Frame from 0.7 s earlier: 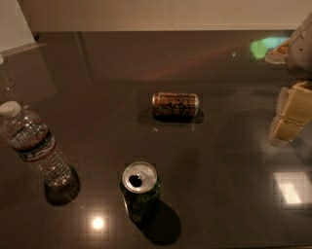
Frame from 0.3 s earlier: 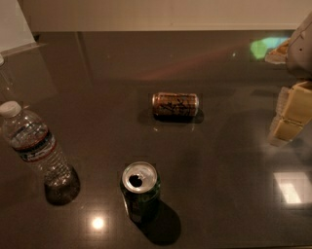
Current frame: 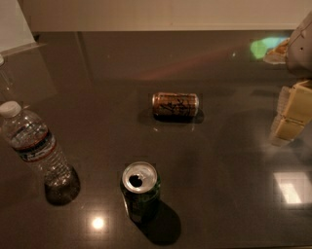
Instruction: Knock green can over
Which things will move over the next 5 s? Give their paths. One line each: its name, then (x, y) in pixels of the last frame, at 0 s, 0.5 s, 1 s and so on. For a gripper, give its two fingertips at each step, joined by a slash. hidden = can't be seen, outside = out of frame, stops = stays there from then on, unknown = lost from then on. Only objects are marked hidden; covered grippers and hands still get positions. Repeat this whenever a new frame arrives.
green can: (141, 193) (141, 193) (141, 193) (141, 193) (141, 193) (141, 193) (141, 193) (141, 192) (140, 191) (146, 178) (160, 160)
robot gripper: (265, 59)/(275, 143) (240, 88)/(268, 179) (214, 105)/(246, 206) (186, 117)/(215, 227) (159, 128)/(185, 247) (151, 130)/(172, 246) (142, 131)/(159, 244) (135, 147)/(145, 230) (129, 163)/(133, 209) (134, 152)/(139, 196) (148, 134)/(153, 176)

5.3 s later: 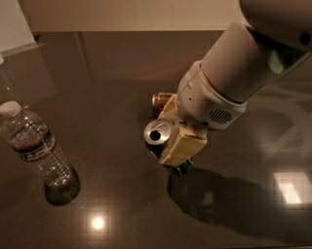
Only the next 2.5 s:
green can: (169, 147) (180, 140) (184, 145) (185, 151) (186, 152) (184, 157)
robot gripper: (157, 123)/(162, 162) (167, 119)/(174, 156) (173, 128)/(180, 162) (177, 138)/(183, 169) (177, 142)/(183, 171) (176, 131)/(188, 187)

